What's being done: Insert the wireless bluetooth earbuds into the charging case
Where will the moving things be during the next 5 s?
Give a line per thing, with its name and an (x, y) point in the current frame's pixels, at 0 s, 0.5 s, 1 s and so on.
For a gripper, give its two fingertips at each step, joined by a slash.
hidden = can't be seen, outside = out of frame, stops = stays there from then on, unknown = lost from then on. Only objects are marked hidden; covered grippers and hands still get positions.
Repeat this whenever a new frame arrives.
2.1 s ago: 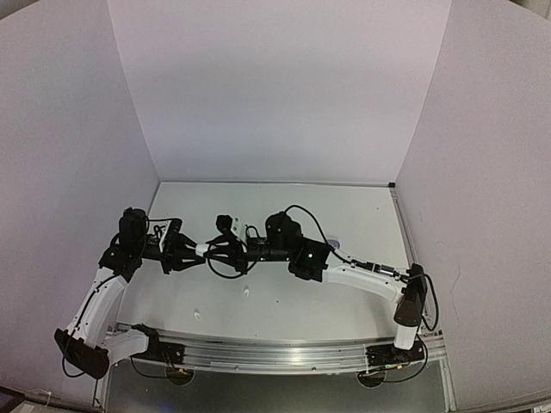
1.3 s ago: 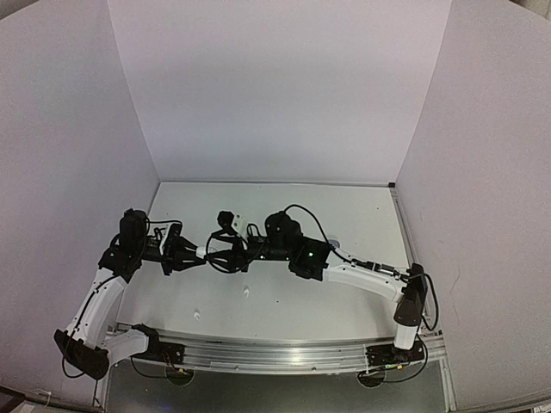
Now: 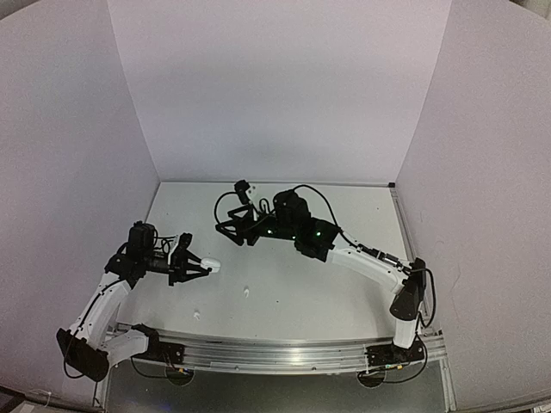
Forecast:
white charging case: (210, 265) (210, 265) (208, 266) (207, 269) (207, 272) (208, 270) (210, 265) (210, 263) (202, 255) stops
left gripper: (208, 263)/(209, 273) (207, 263)/(209, 273) (206, 264)/(207, 274) (204, 267)/(205, 278) (203, 271)/(204, 282) (203, 270)/(205, 281) (206, 266)/(207, 277) (207, 265)/(209, 274) (201, 260)/(204, 266) stops
right gripper: (228, 213)/(216, 227) (221, 237)/(209, 253) (214, 253)/(205, 272) (214, 257)/(207, 276) (214, 252)/(207, 267) (214, 247)/(208, 259) (216, 239)/(209, 250) (224, 230)/(216, 237) (246, 251)/(242, 255) (245, 267)/(242, 272) (245, 282)/(242, 288)

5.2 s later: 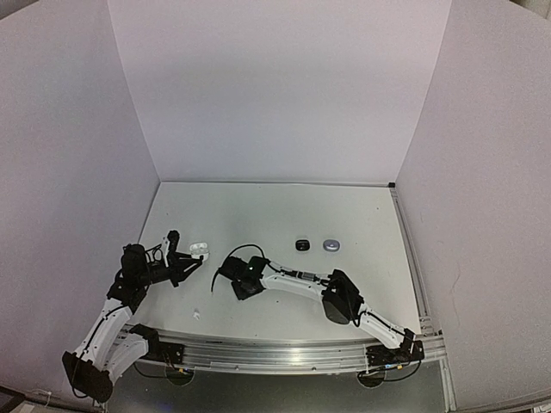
white earbud: hidden hidden hidden (201, 238) (191, 250) (193, 249) stops
right gripper: (244, 288)/(242, 295) (244, 291)/(243, 295) (238, 272)/(236, 274) (206, 231)/(201, 237) (195, 241)/(191, 247) (197, 240)/(193, 246) (201, 237)/(195, 244) stops

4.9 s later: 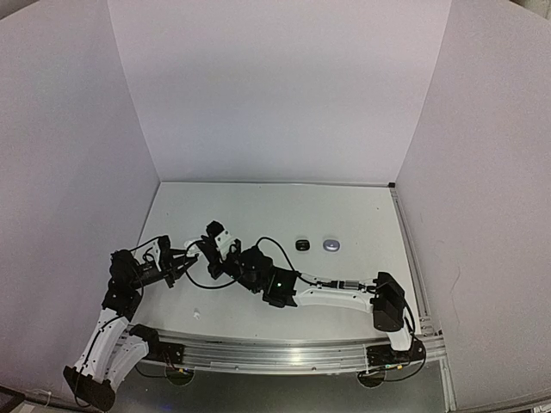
white charging case: (194, 248) (192, 245) (192, 245) (191, 244) (191, 245) (192, 246) (192, 246) (191, 243) (183, 231) (167, 228) (168, 231)
white earbud: (195, 246) (193, 244) (192, 244) (191, 244) hidden hidden hidden hidden (187, 230) (171, 227) (172, 230)
left gripper: (194, 250)/(197, 259) (192, 249)/(196, 256) (192, 248)/(196, 256) (191, 247)/(196, 256) (191, 248)/(195, 256) (192, 248)/(196, 257) (192, 249)/(196, 257) (191, 246)/(195, 255) (186, 237)/(190, 242) (170, 234)/(174, 238) (170, 237)/(175, 241)
right gripper: (201, 236)/(195, 243) (198, 237)/(193, 241) (197, 237)/(191, 241) (195, 237)/(190, 242) (193, 238)/(188, 242) (192, 239)/(187, 243) (190, 240)/(185, 244) (192, 234)/(176, 249) (206, 228)/(193, 237) (206, 285)/(199, 290) (198, 304)/(191, 311)

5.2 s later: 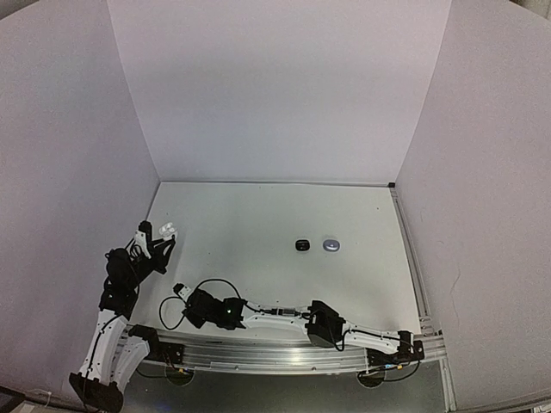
white earbud: hidden hidden hidden hidden hidden hidden (170, 225) (158, 229) (160, 229) (162, 230) (165, 236)
right gripper: (195, 311)/(189, 318) (199, 312)/(193, 318) (200, 313)/(195, 318) (200, 314)/(196, 318) (200, 309)/(197, 312) (194, 273)/(190, 278) (174, 223)/(168, 229) (162, 228)/(156, 234) (164, 226)/(158, 232) (166, 228)/(160, 233) (169, 236)/(163, 238)

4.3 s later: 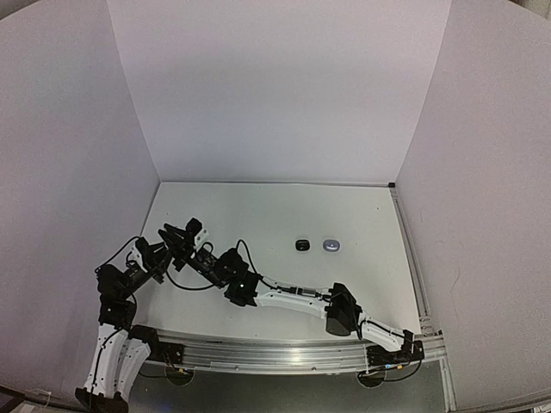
right gripper: (164, 225)/(158, 231) (168, 233)/(162, 236) (179, 236)/(173, 241) (233, 287)/(228, 290) (263, 314)/(260, 321) (267, 318)/(264, 324) (267, 318)/(264, 324) (266, 319)/(263, 324) (265, 320)/(262, 324) (240, 291)/(236, 295) (207, 251)/(201, 256)

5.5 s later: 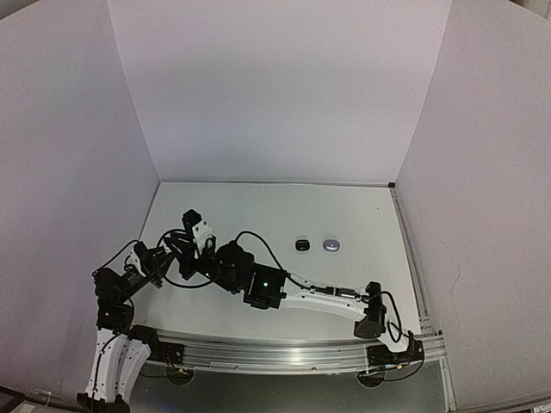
left gripper: (170, 244)/(176, 253) (170, 245)/(176, 253) (170, 245)/(176, 253) (170, 245)/(176, 253) (171, 246)/(176, 254) (173, 247)/(178, 255) (174, 248)/(179, 255) (173, 244)/(179, 250) (173, 241)/(177, 246) (175, 240)/(179, 244) (178, 238)/(182, 243)
right gripper: (170, 234)/(164, 240) (168, 235)/(163, 242) (167, 237)/(162, 244) (167, 237)/(162, 244) (168, 239)/(163, 245) (169, 244)/(164, 251) (169, 249)/(163, 256) (192, 258)/(185, 262) (231, 298)/(226, 302) (248, 326)/(245, 331) (251, 335)/(249, 341)

